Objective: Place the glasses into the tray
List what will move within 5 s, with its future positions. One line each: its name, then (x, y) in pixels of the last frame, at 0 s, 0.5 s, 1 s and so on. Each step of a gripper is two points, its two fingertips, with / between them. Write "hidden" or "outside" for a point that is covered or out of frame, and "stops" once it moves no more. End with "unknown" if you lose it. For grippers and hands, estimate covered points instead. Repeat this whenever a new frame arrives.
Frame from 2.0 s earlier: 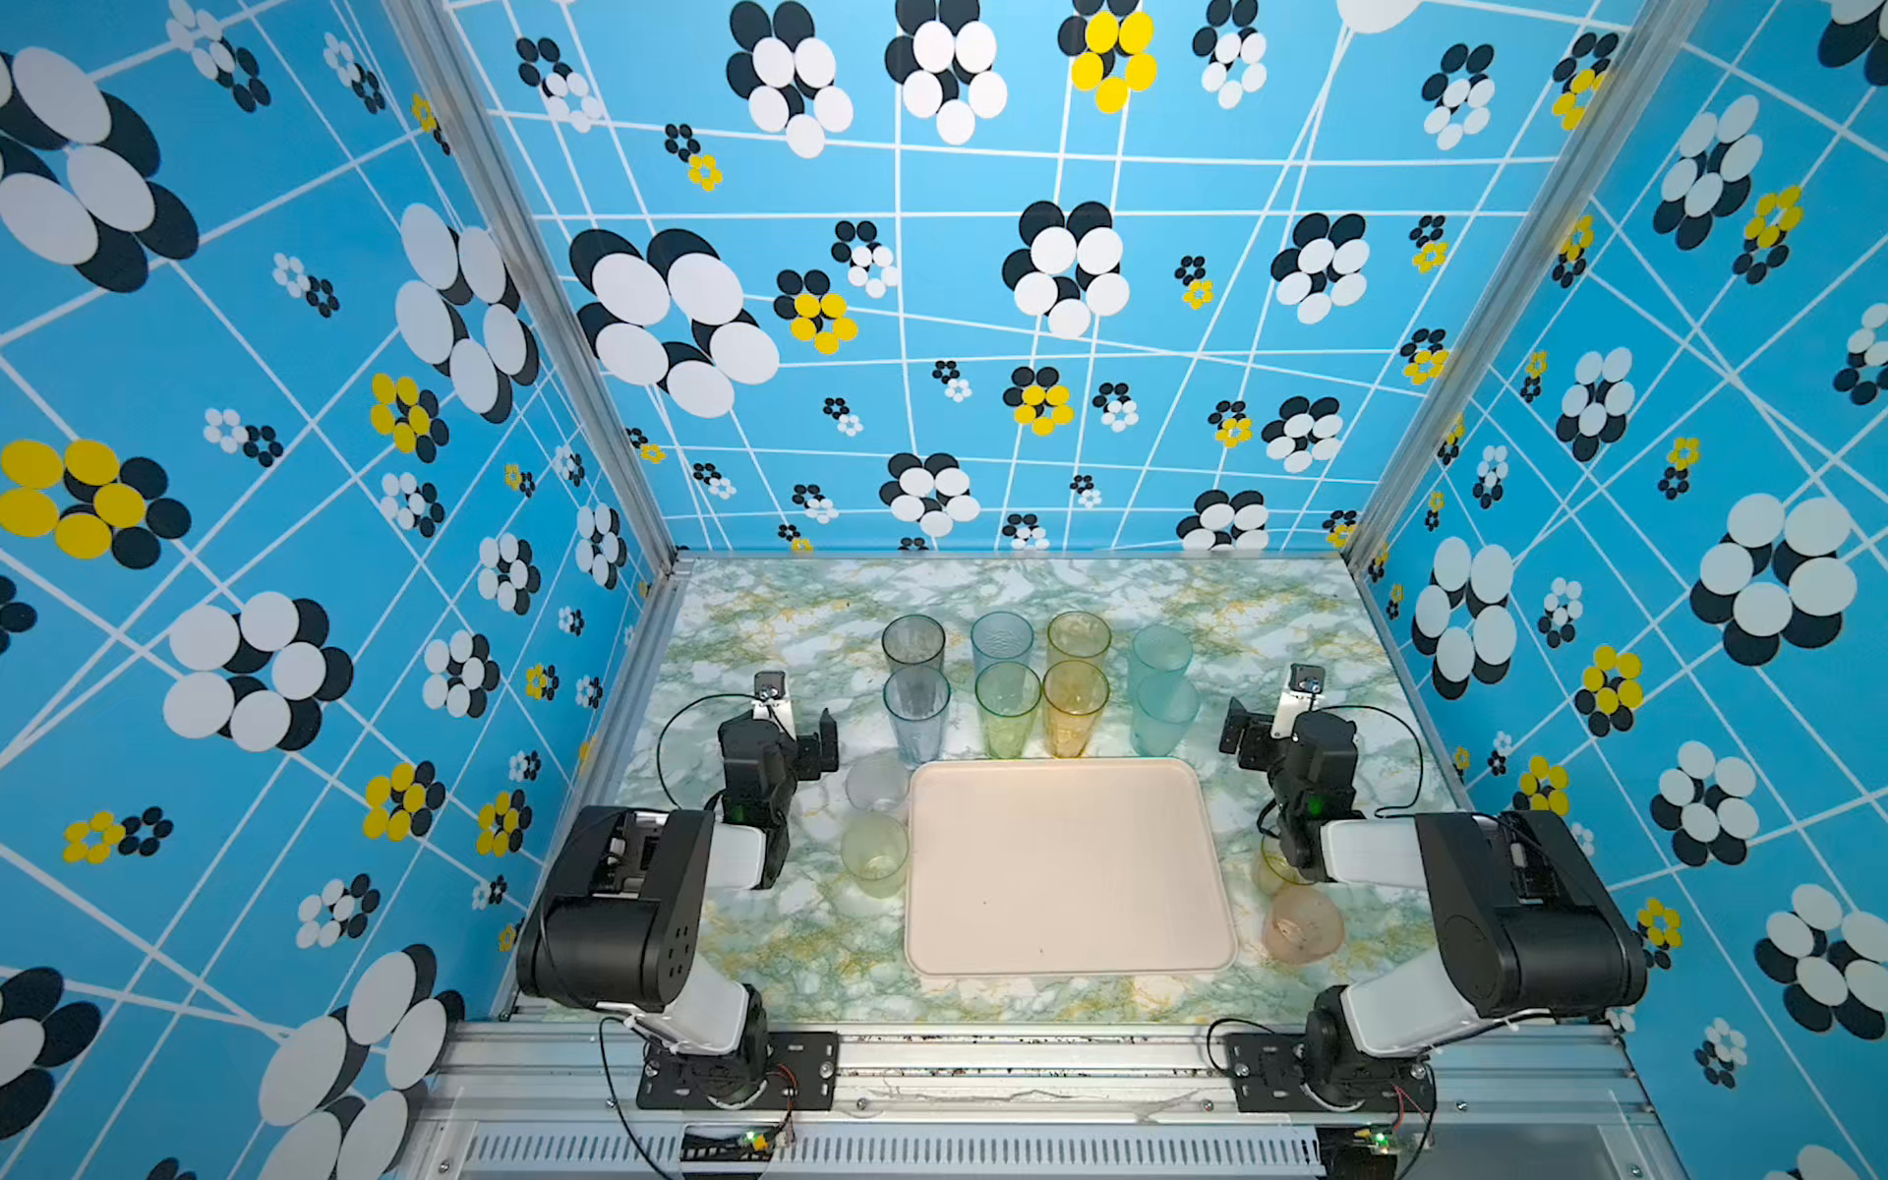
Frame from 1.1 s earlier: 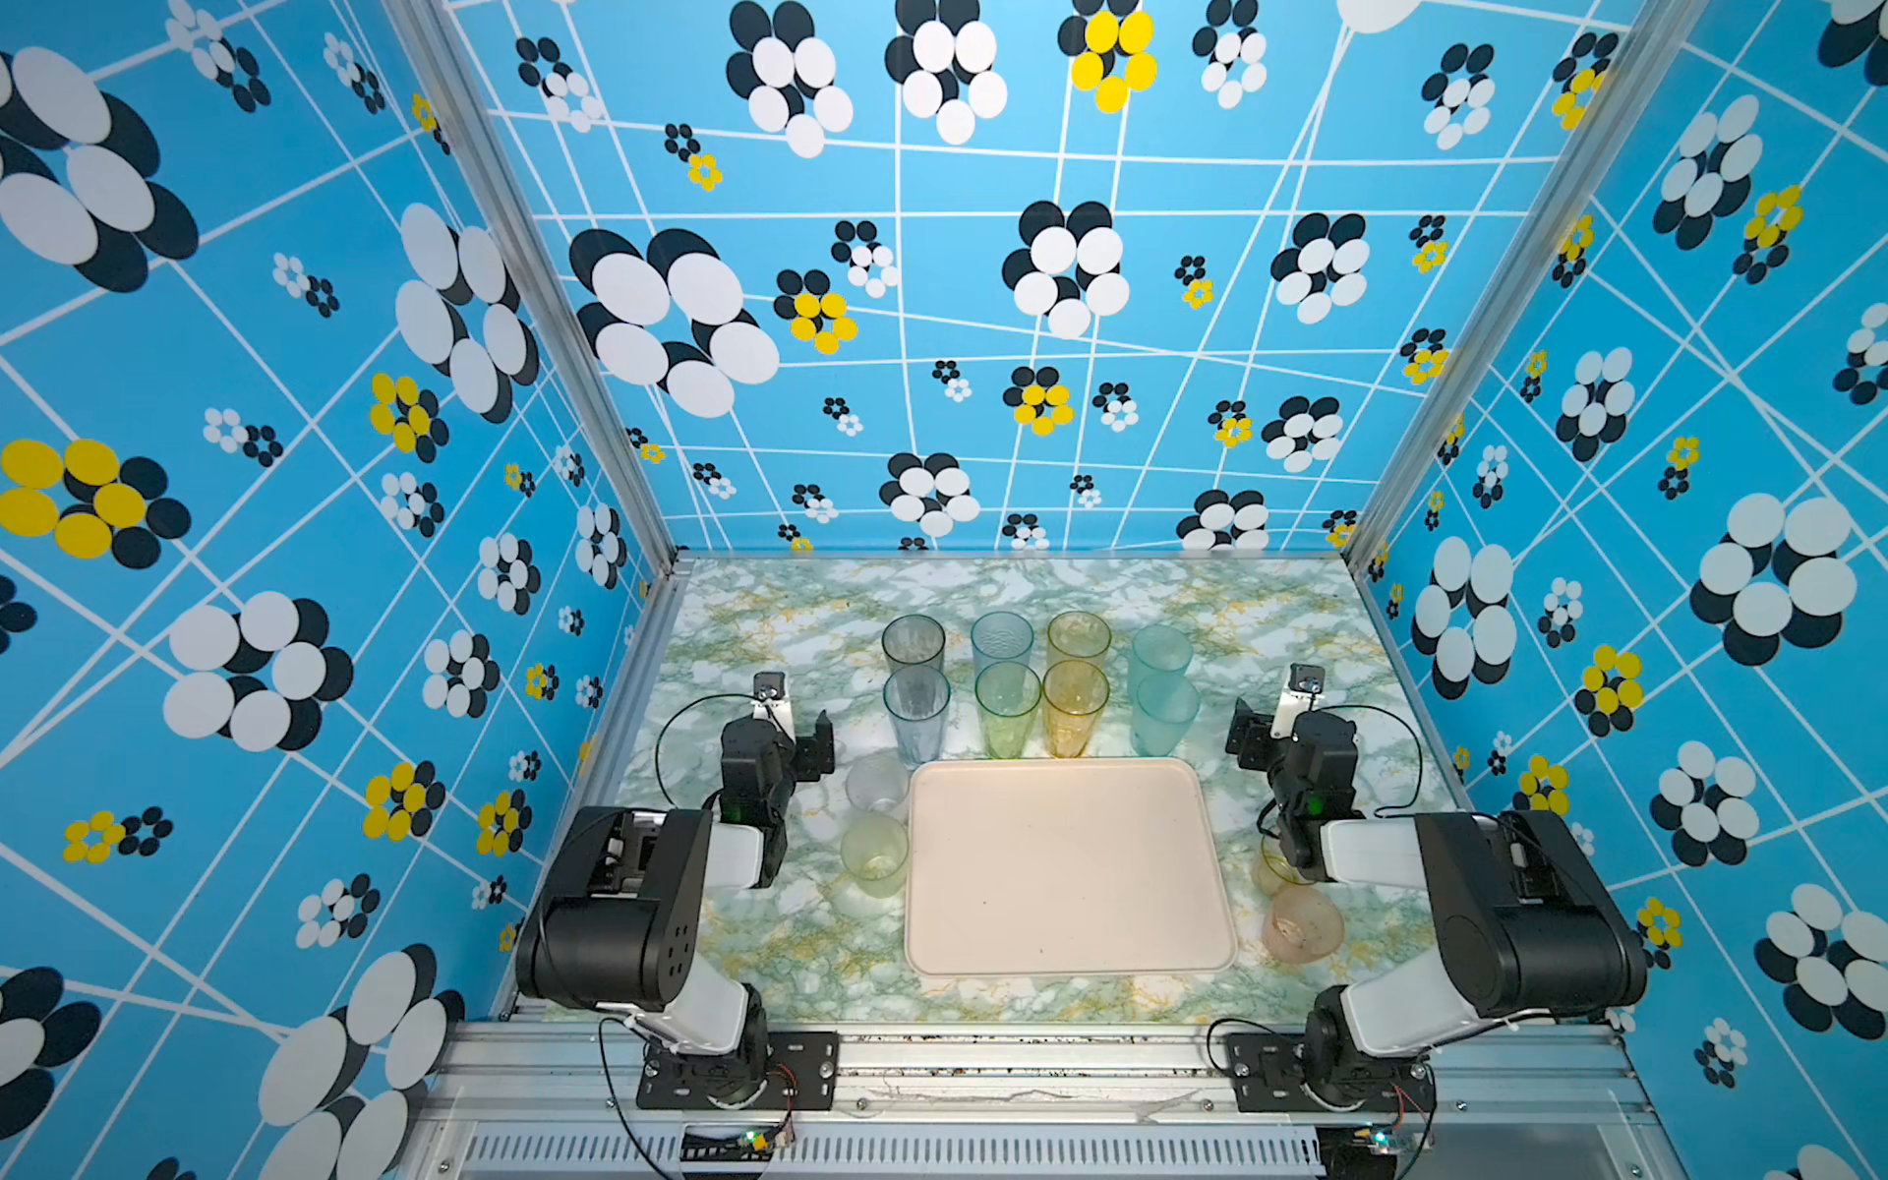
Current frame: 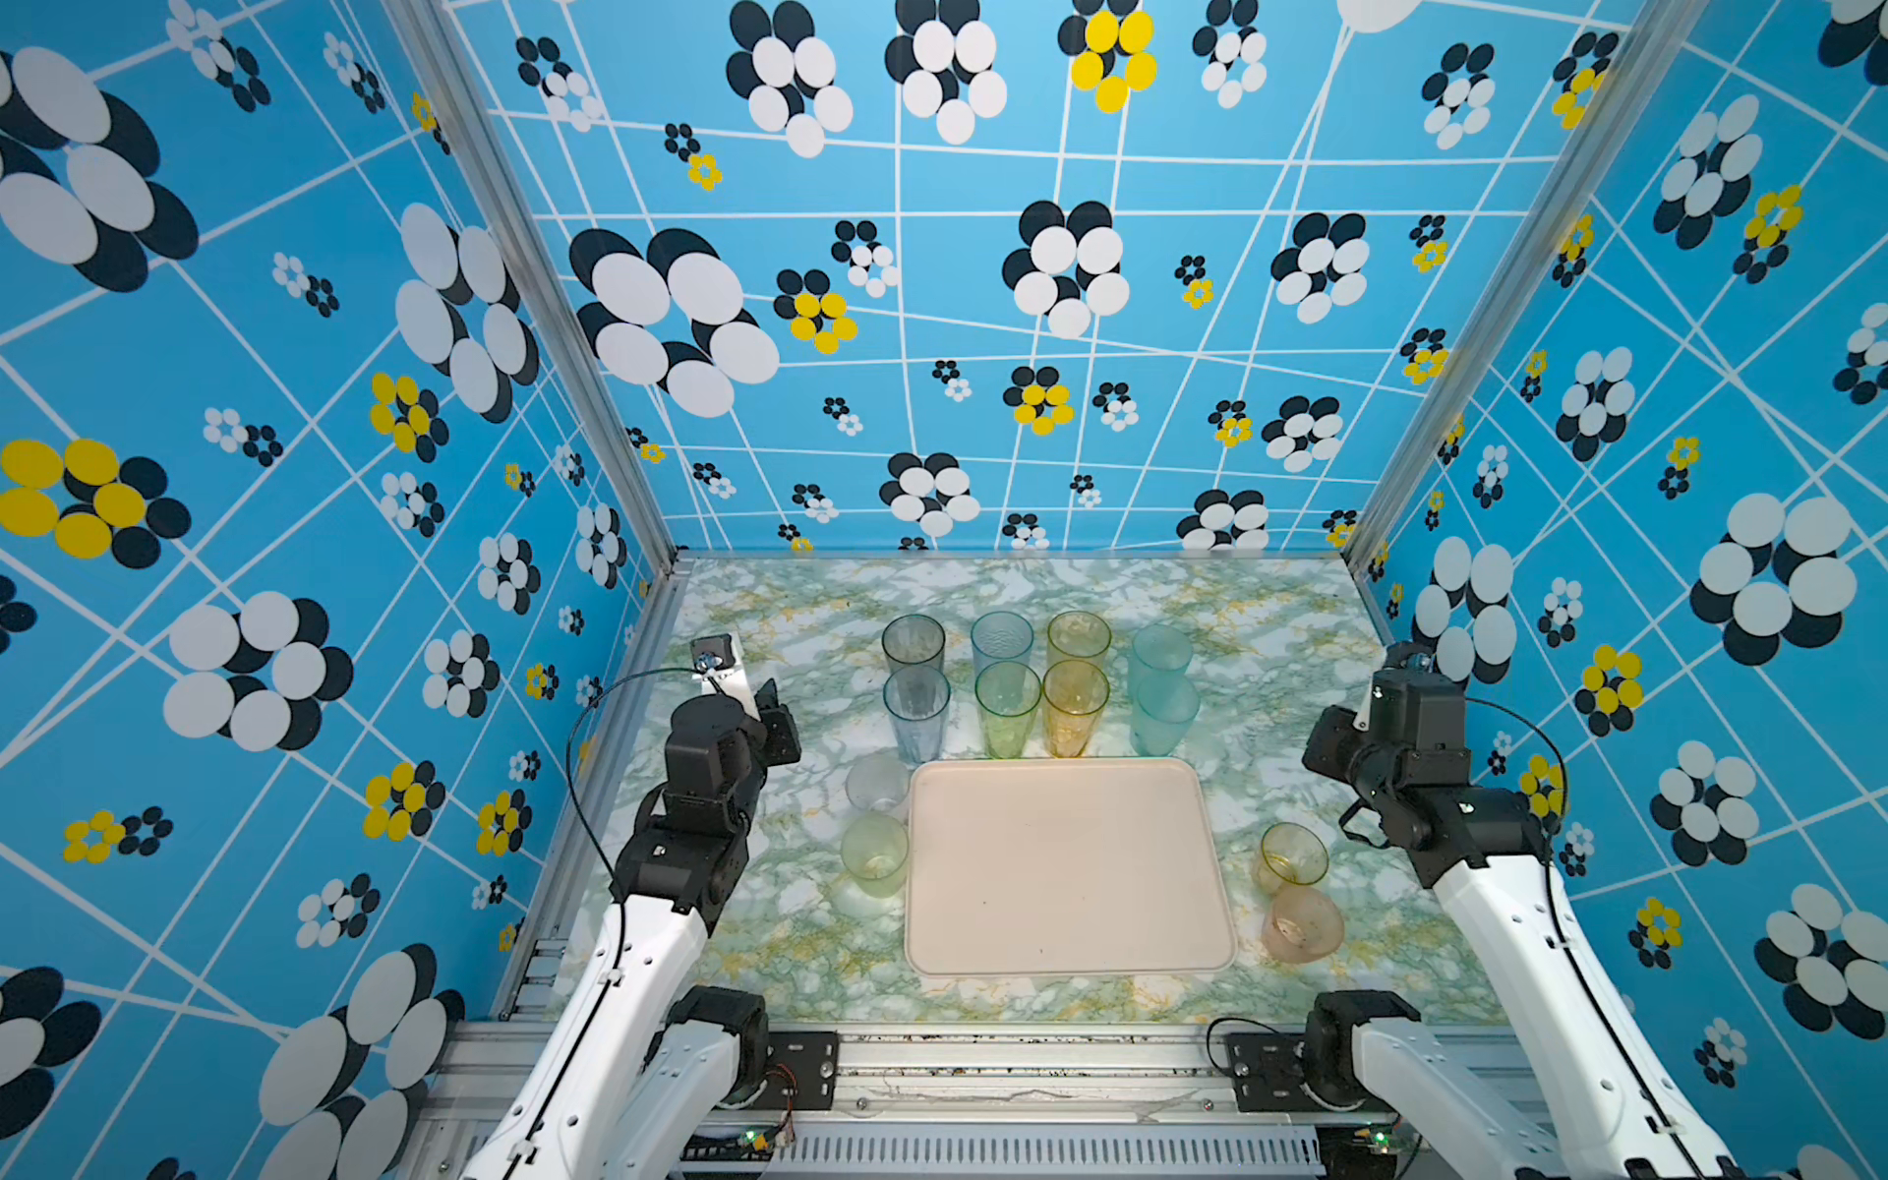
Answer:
robot's left gripper: (750, 688)/(772, 684) (775, 687)/(795, 684) (781, 687)/(802, 685) (875, 667)/(882, 669) (1162, 759)/(1166, 762) (1275, 809)/(1278, 812) (1284, 830)/(1289, 835) (1282, 836)/(1287, 841) (1277, 832)/(1287, 842) (1278, 837)/(1288, 849) (1290, 815)/(1301, 828)
robot's right gripper: (1322, 723)/(1350, 733) (1313, 812)/(1341, 823) (1310, 820)/(1338, 831) (1306, 787)/(1341, 802) (1368, 721)/(1401, 746) (1352, 724)/(1377, 750) (1357, 715)/(1383, 740) stops

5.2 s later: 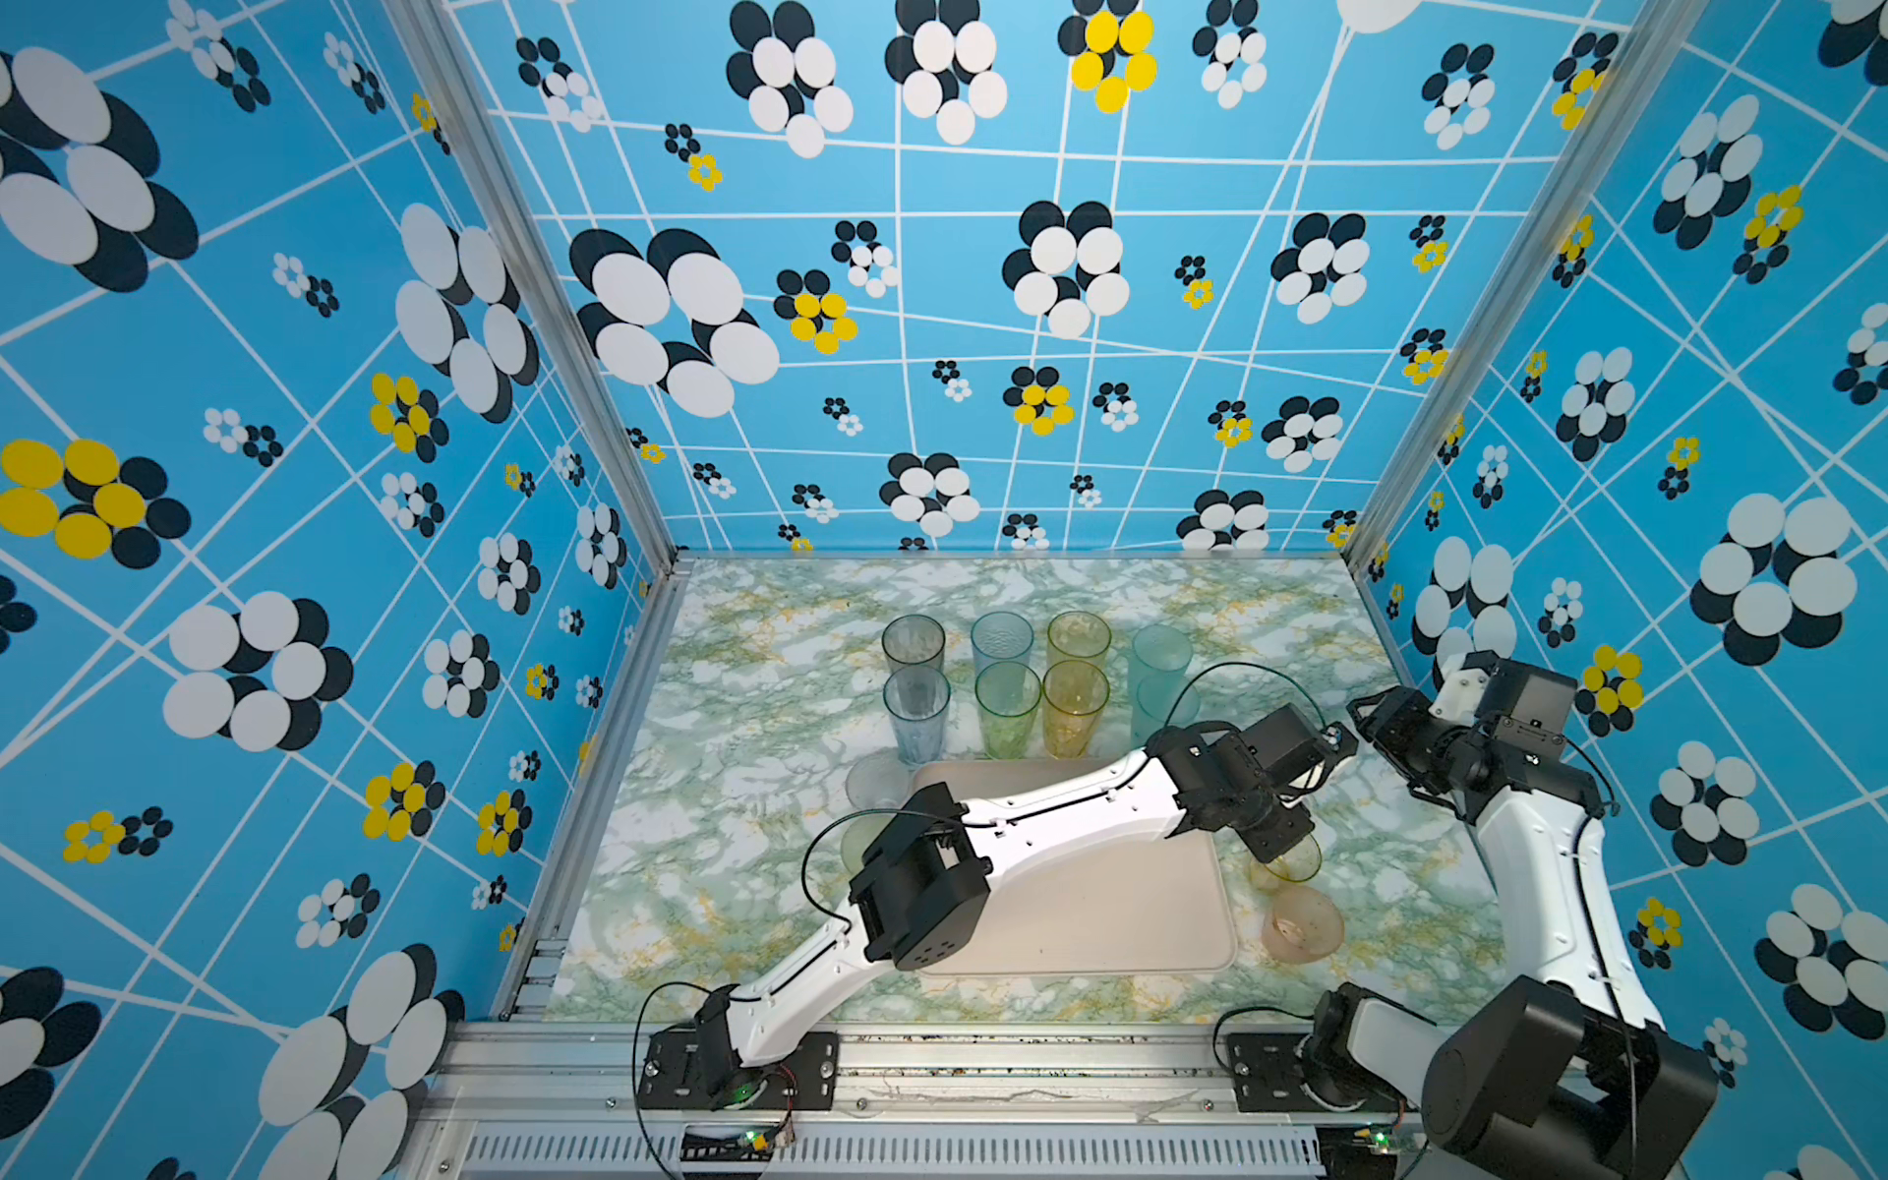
small amber glass: (1283, 861) (1283, 861) (1283, 858) (1283, 858) (1283, 858) (1232, 821) (1093, 804) (989, 800) (967, 792) stops
robot's left gripper: (1283, 810)/(1296, 825) (1277, 811)/(1291, 828) (1265, 816)/(1278, 833) (1263, 824)/(1271, 833) (1273, 830)/(1273, 830) (1238, 806)/(1238, 806) (1089, 748)/(1089, 748) (960, 782)/(960, 782) (947, 775)/(947, 775) stops
robot's right gripper: (1351, 705)/(1376, 730) (1351, 705)/(1376, 730) (1351, 705)/(1376, 730) (1351, 705)/(1376, 730) (1351, 705)/(1376, 730) (1351, 705)/(1376, 730) (1353, 704)/(1378, 728) (1315, 718)/(1343, 738) stops

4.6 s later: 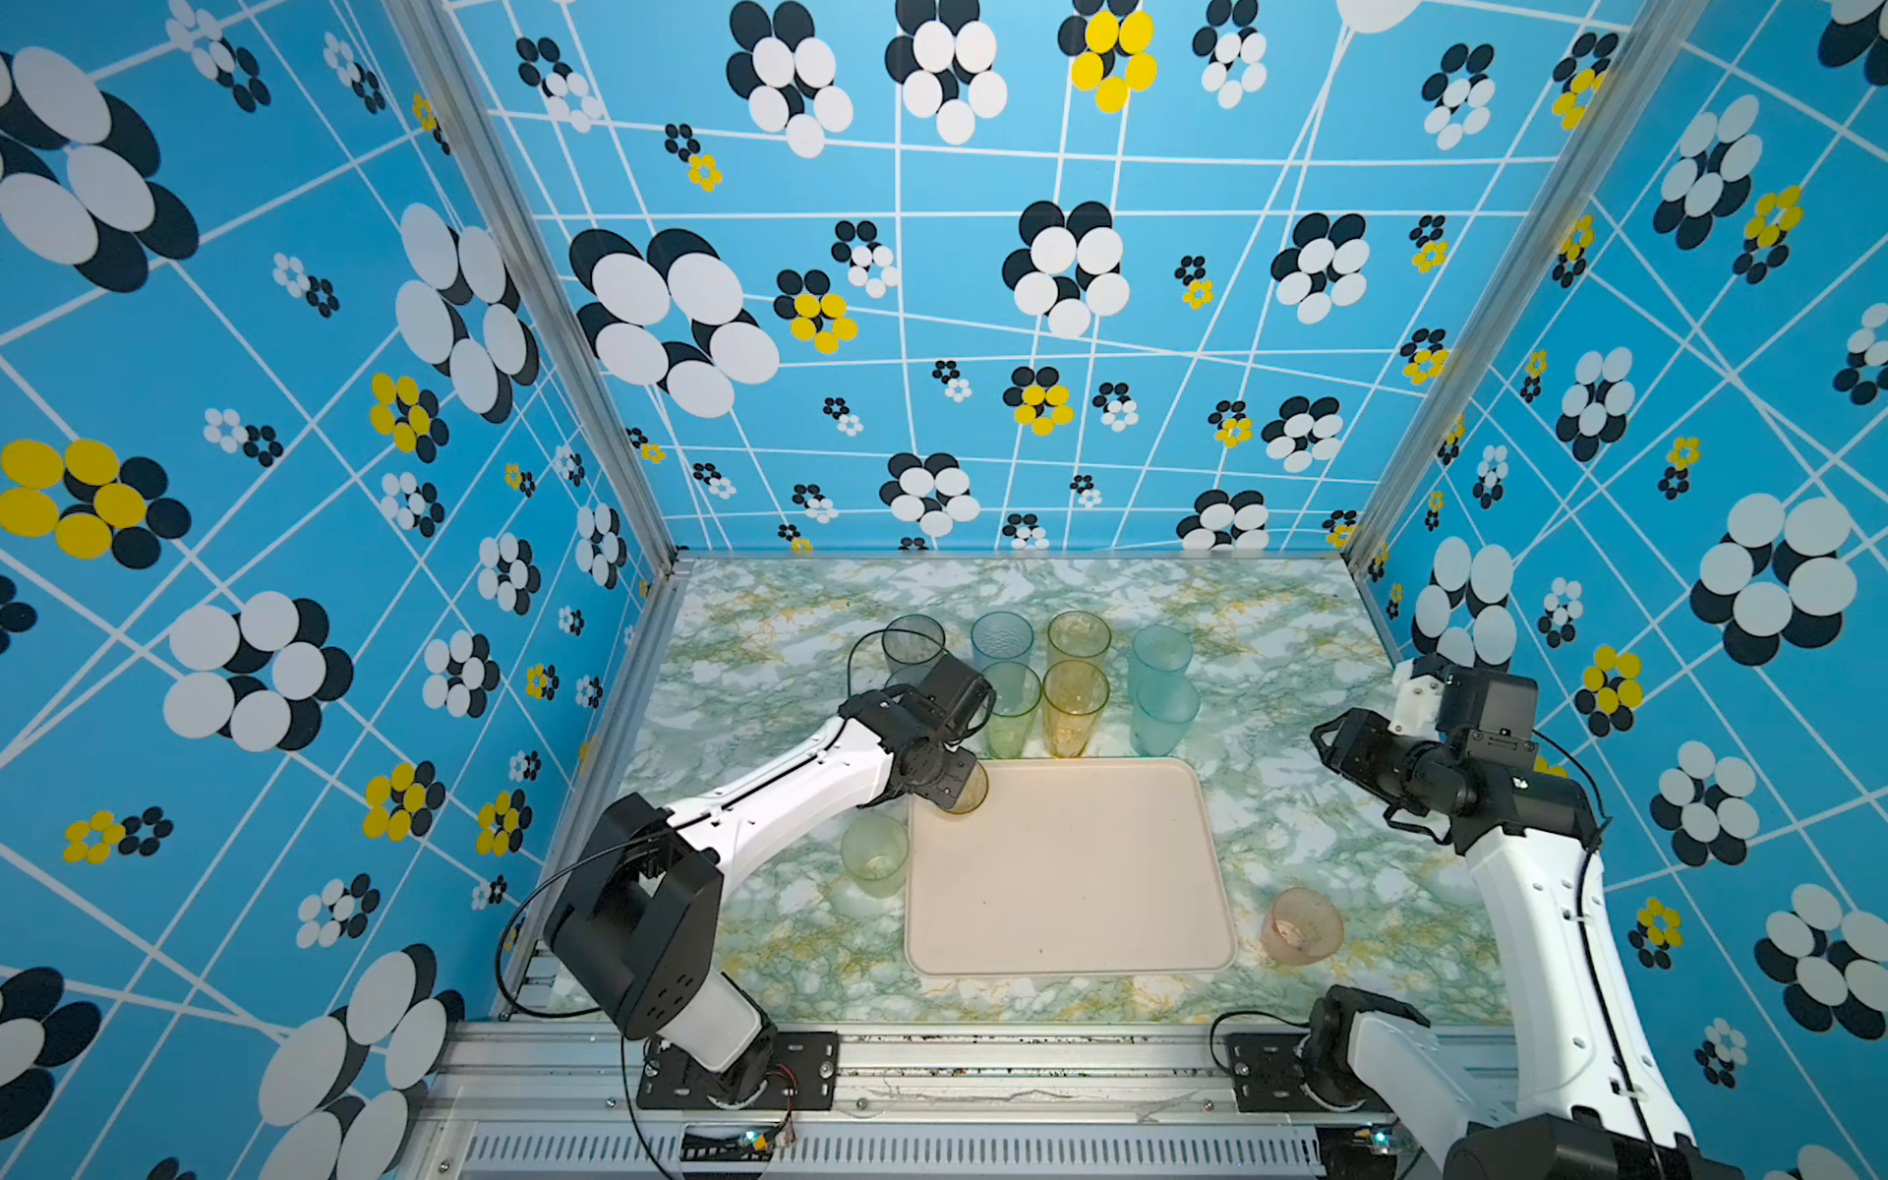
robot's left gripper: (935, 770)/(935, 770) (934, 772)/(935, 772) (925, 769)/(937, 775) (934, 749)/(944, 754) (1153, 791)/(1160, 798) (1259, 857)/(1268, 869) (1282, 898)/(1292, 913) stops

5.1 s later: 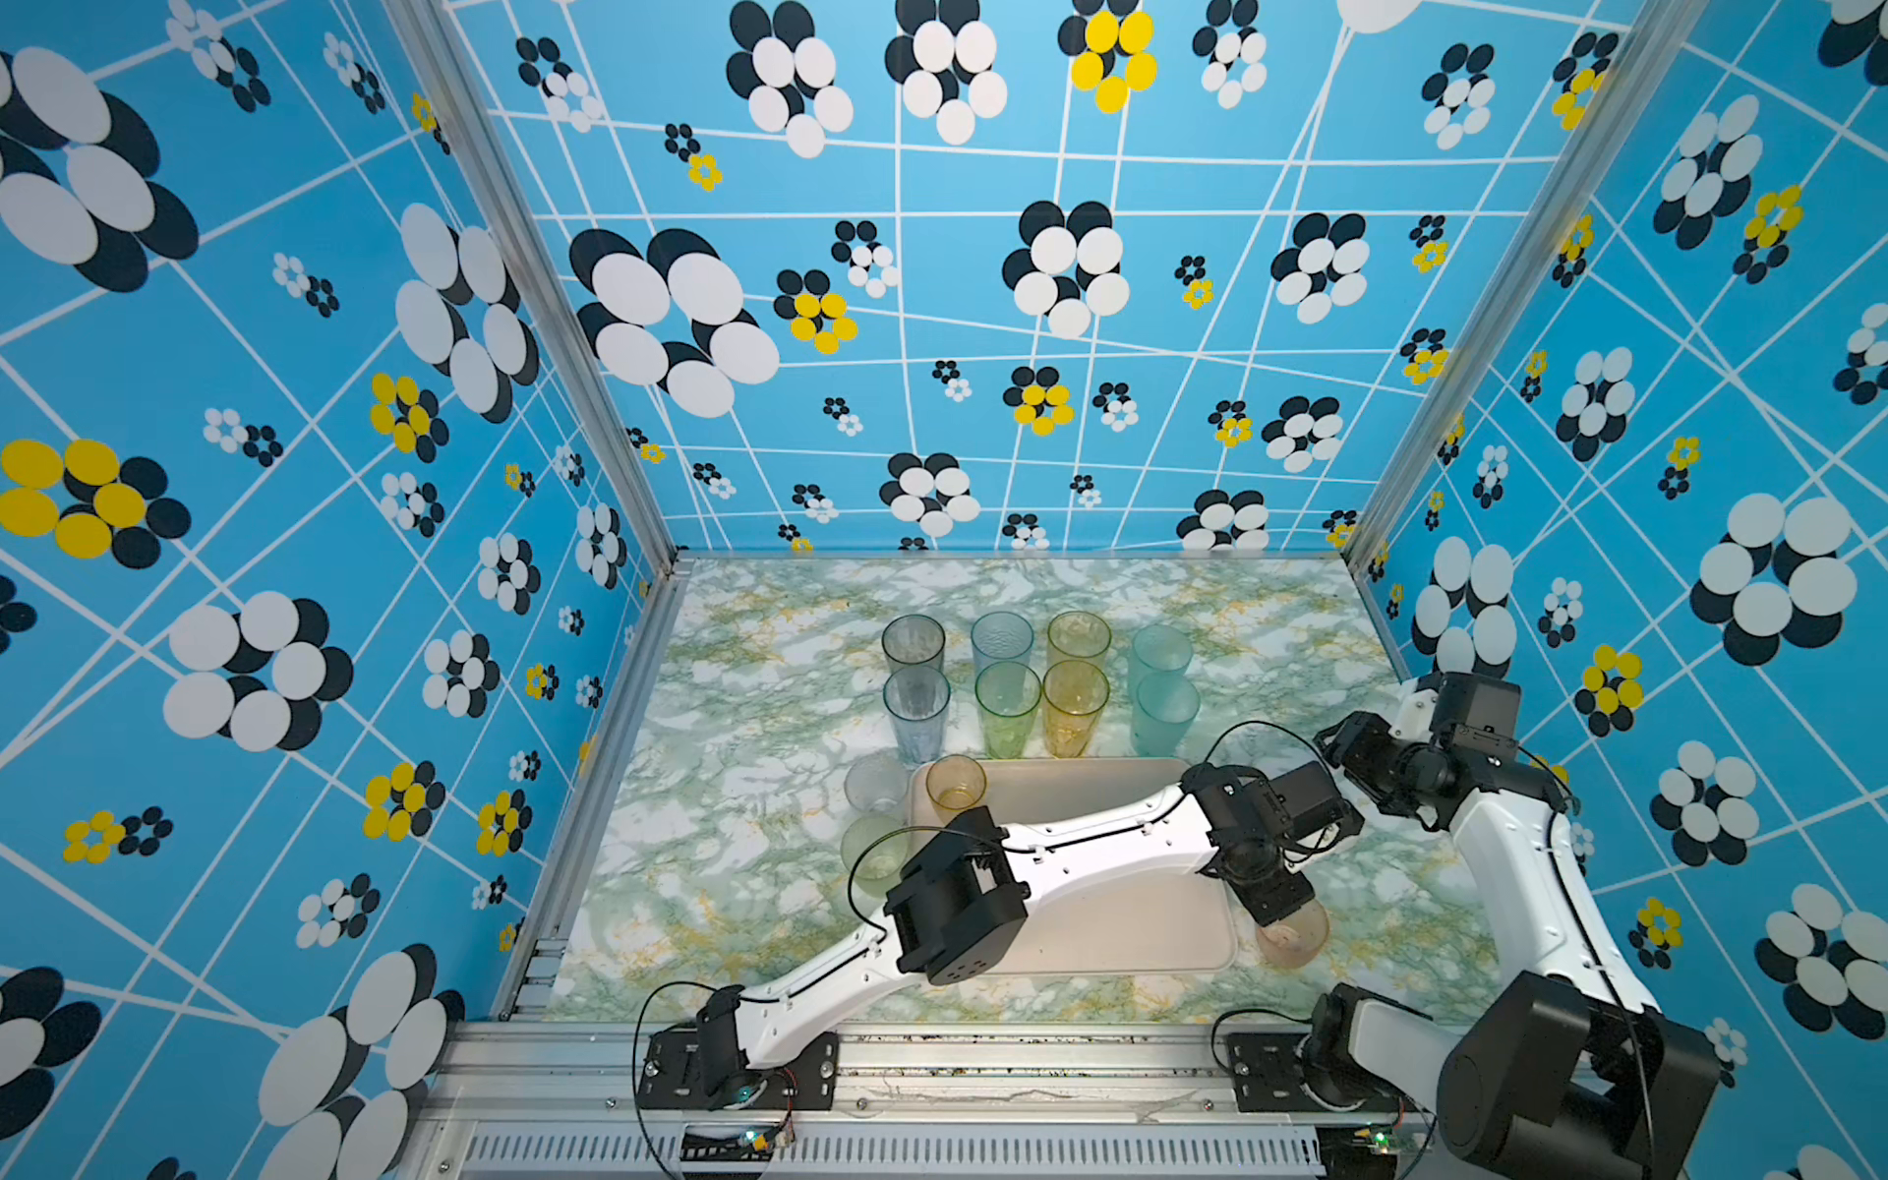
small pink glass: (1289, 929) (1286, 926) (1200, 879) (1113, 831) (1042, 793) (1030, 789) stops
robot's left gripper: (1278, 897)/(1281, 901) (1274, 893)/(1276, 895) (1181, 814)/(1182, 816) (1069, 790)/(1070, 791) (1021, 773)/(1023, 774) (1008, 771)/(1009, 772) (1005, 765)/(1009, 769) (1000, 762)/(1010, 771) (998, 746)/(1009, 756) (983, 718)/(996, 728) (868, 674)/(886, 677)
robot's right gripper: (1317, 738)/(1349, 765) (1317, 737)/(1348, 763) (1317, 735)/(1348, 761) (1308, 736)/(1340, 761) (1304, 727)/(1338, 749) (1299, 727)/(1335, 748) (1299, 729)/(1335, 750) (1298, 726)/(1335, 746) (1293, 727)/(1331, 747) (1294, 727)/(1332, 747) (1167, 738)/(1197, 737)

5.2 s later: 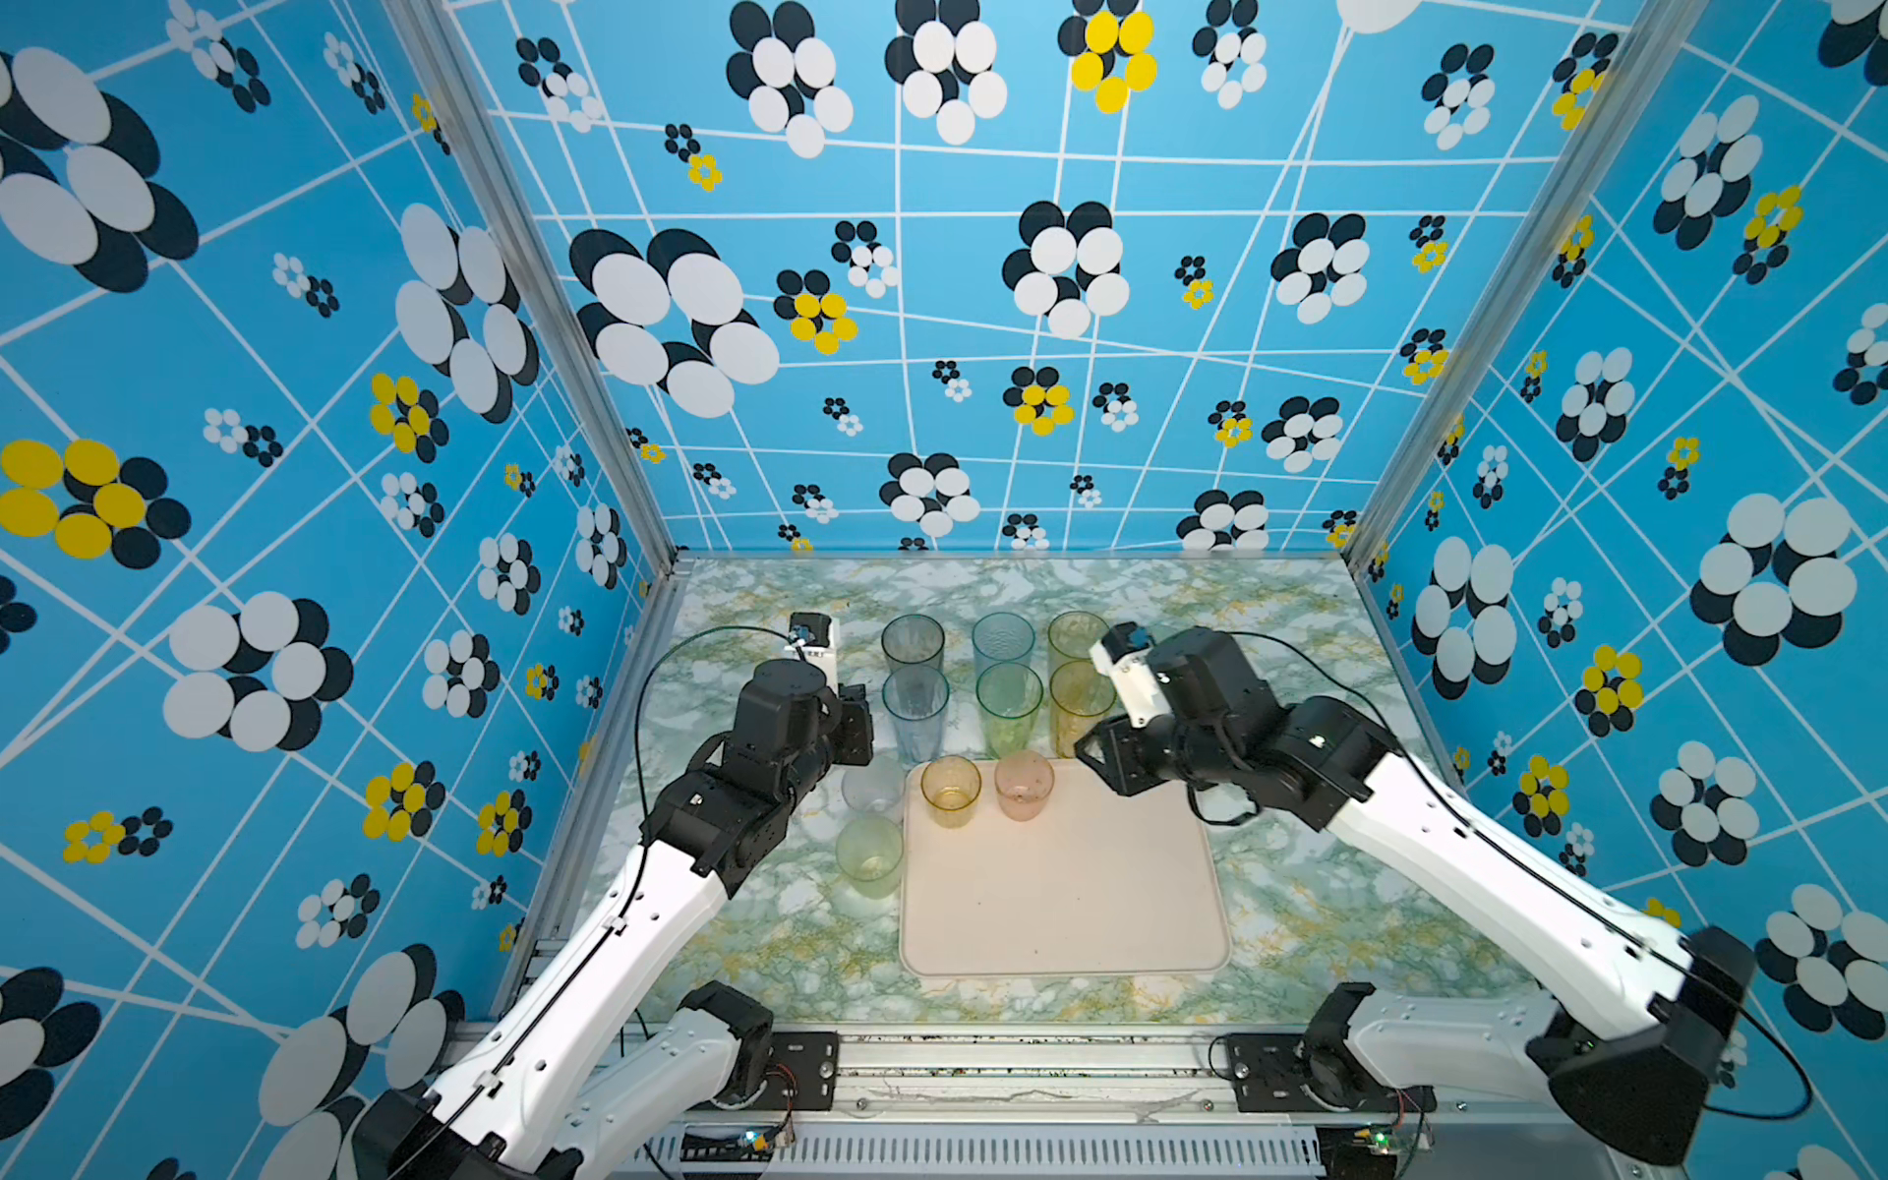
frosted clear glass: (873, 791) (873, 791) (873, 791) (873, 791) (873, 791) (873, 791) (873, 790) (867, 781) (864, 747) (950, 756) (1035, 765)
robot's left gripper: (846, 690)/(863, 691) (807, 698)/(829, 696) (792, 697)/(815, 696) (786, 704)/(810, 702) (783, 707)/(807, 704) (783, 707)/(807, 704) (781, 707)/(806, 704) (781, 708)/(805, 704) (781, 708)/(806, 705) (797, 717)/(819, 715) (807, 722)/(832, 723)
robot's right gripper: (1076, 751)/(1097, 743) (927, 771)/(945, 760) (901, 777)/(923, 763) (892, 781)/(913, 766) (889, 775)/(908, 762) (891, 773)/(906, 762) (891, 777)/(901, 769) (894, 768)/(896, 767) (883, 715)/(885, 714) (1094, 715)/(1096, 714) (1146, 766)/(1148, 765)

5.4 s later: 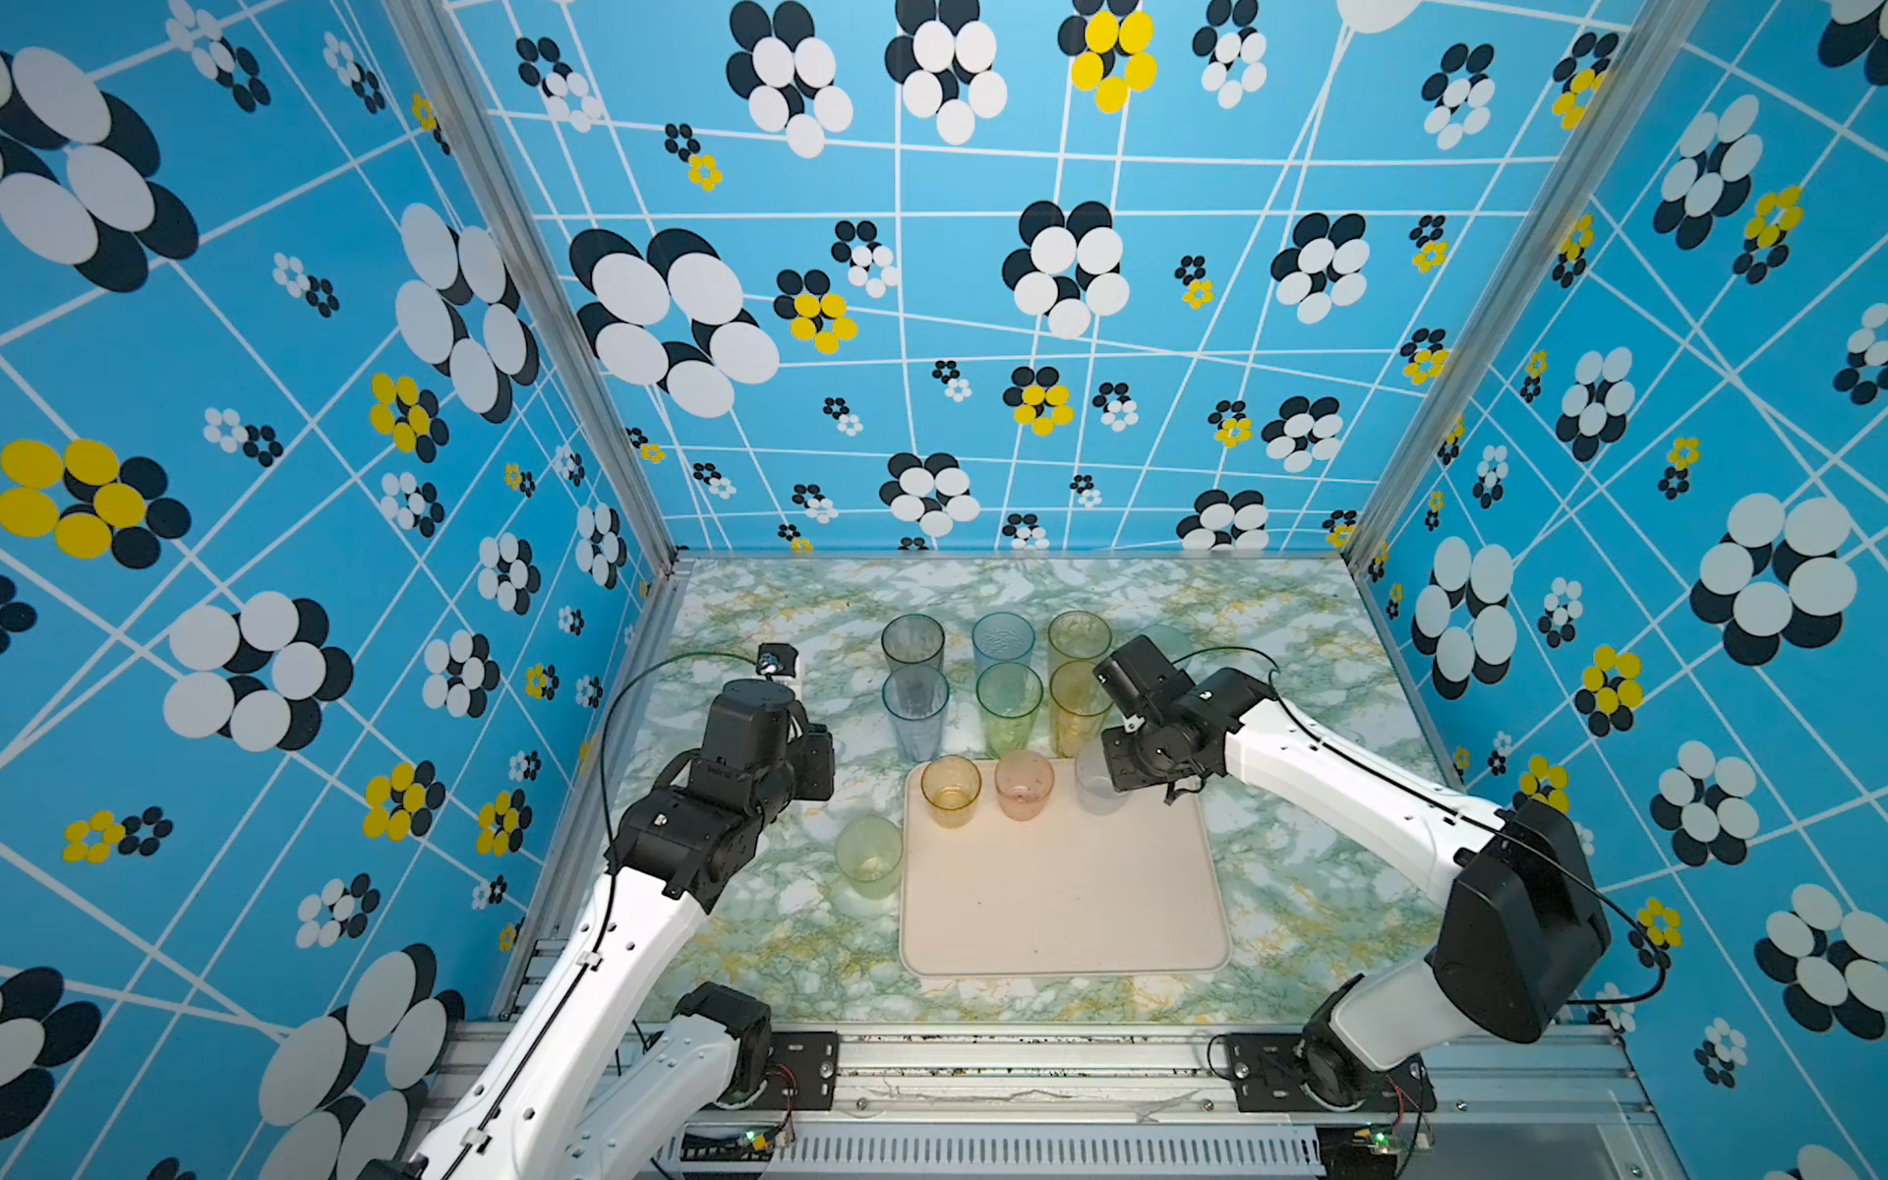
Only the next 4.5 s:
robot's right gripper: (1132, 763)/(1134, 763) (1128, 765)/(1129, 765) (1122, 769)/(1134, 768) (1120, 766)/(1138, 764) (1133, 739)/(1157, 736) (968, 777)/(988, 763) (888, 821)/(906, 804) (886, 833)/(901, 817) stops

